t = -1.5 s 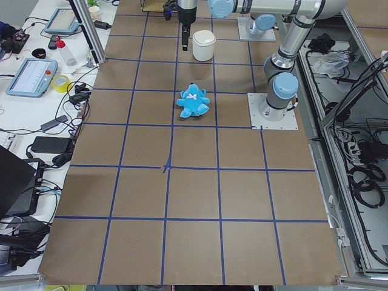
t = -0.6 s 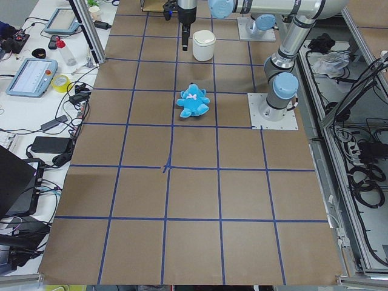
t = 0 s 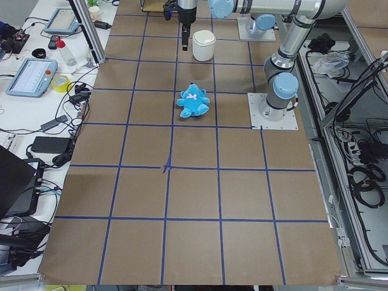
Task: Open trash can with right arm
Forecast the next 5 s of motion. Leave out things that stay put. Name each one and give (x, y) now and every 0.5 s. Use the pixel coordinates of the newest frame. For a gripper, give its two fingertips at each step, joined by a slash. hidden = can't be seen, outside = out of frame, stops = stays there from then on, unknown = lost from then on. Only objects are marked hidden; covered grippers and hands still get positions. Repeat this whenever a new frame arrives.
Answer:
robot's right gripper: outside outside (188, 0)/outside (190, 6)/outside (194, 16)/(198, 8) (199, 23)/(201, 20) (205, 30)/(205, 30) (207, 34)/(207, 34) (205, 31)/(205, 31) (203, 31)/(203, 31) (201, 32)/(201, 32)

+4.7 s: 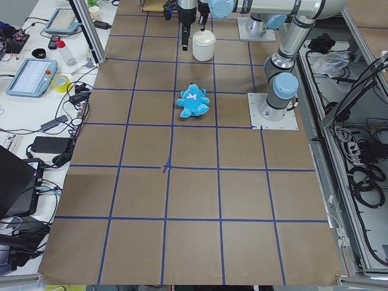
robot's right gripper: (202, 31)/(202, 31) (201, 32)/(201, 32) (202, 34)/(202, 34) (202, 36)/(202, 36) (203, 36)/(203, 36) (203, 36)/(203, 36) (203, 32)/(203, 32) (201, 22)/(201, 21) (196, 18)/(199, 11) (198, 20)/(200, 14) (202, 23)/(202, 23)

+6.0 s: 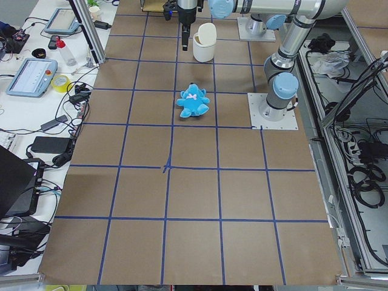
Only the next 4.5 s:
robot's right gripper: (198, 13)/(200, 9) (191, 5)/outside outside outside outside outside stops

